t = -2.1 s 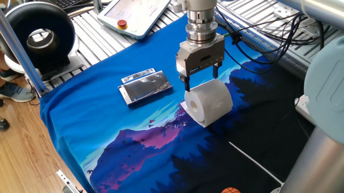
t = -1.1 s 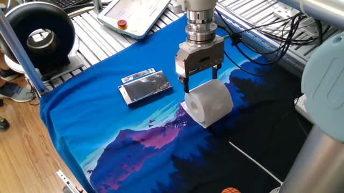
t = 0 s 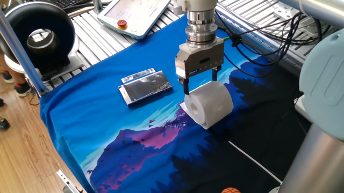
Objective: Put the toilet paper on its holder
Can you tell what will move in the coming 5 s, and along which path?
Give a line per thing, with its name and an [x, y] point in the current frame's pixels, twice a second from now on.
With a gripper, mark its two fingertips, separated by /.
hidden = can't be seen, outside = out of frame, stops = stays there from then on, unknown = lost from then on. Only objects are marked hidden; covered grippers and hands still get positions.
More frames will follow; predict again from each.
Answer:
gripper: [188, 94]/[215, 83] [188, 95]/[216, 84] [189, 95]/[216, 84] [189, 96]/[217, 84] [194, 94]/[216, 84] [193, 95]/[215, 84] [190, 97]/[219, 84] [192, 97]/[220, 85] [196, 97]/[219, 86] [196, 98]/[219, 88] [192, 99]/[221, 87]

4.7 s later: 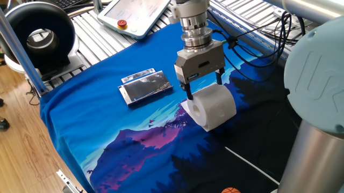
gripper: [193, 100]/[221, 87] [192, 99]/[221, 87] [196, 99]/[220, 88] [194, 99]/[216, 89] [193, 99]/[215, 90] [190, 100]/[218, 89] [195, 100]/[217, 91] [194, 103]/[217, 94] [193, 103]/[215, 94] [189, 106]/[216, 95] [191, 105]/[213, 96]

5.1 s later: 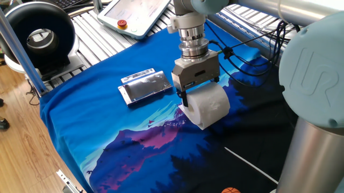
white toilet paper roll: [206, 105] [207, 102] [209, 96] [208, 91] [205, 85] [202, 82] [199, 79] [196, 77] [193, 71] [188, 66] [180, 65]
gripper: [191, 105]/[213, 96] [201, 98]/[204, 97] [203, 93]/[205, 92] [205, 85]/[207, 84] [201, 81]/[203, 80] [197, 73]/[199, 73] [194, 71]/[196, 70] [192, 70]/[194, 69] [191, 67]/[193, 67] [186, 59]/[188, 59] [177, 58]/[178, 57]

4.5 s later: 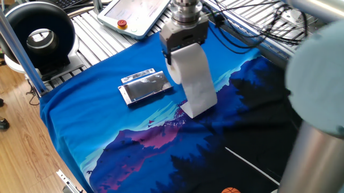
white toilet paper roll: [188, 66] [180, 65] [175, 66] [175, 66] [175, 66] [176, 64] [176, 64] [174, 65] [172, 67] stops
gripper: [185, 59]/[187, 58] [176, 58]/[178, 57] [173, 60]/[175, 60] [170, 61]/[172, 61] [172, 59]/[174, 58] [175, 55]/[177, 55] [174, 55]/[176, 55] [172, 57]/[173, 57] [169, 58]/[171, 58] [167, 60]/[168, 60] [166, 60]/[168, 60]

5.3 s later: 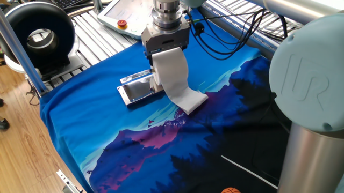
white toilet paper roll: [170, 68] [167, 69] [163, 71] [160, 71] [156, 72] [151, 75] [146, 78] [142, 81] [140, 81] [139, 81] [137, 80]
gripper: [167, 61]/[169, 60] [164, 63]/[166, 62] [161, 64]/[162, 63] [158, 64]/[159, 63] [154, 65]/[156, 64] [148, 68]/[150, 68] [143, 72]/[145, 71] [140, 74]/[142, 73] [138, 74]/[140, 74] [136, 74]/[138, 73] [135, 73]/[137, 73]

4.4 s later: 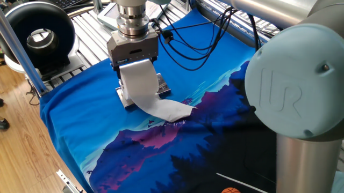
white toilet paper roll: [139, 81] [137, 81] [136, 80] [134, 80] [134, 81] [133, 81] [132, 83] stops
gripper: [137, 74]/[139, 73] [136, 73]/[138, 73] [133, 73]/[135, 73] [133, 73]/[135, 73] [126, 76]/[137, 73] [119, 78]/[144, 71] [114, 79]/[146, 71] [114, 79]/[145, 70] [116, 75]/[148, 66] [131, 67]/[157, 59] [153, 52]/[155, 51]

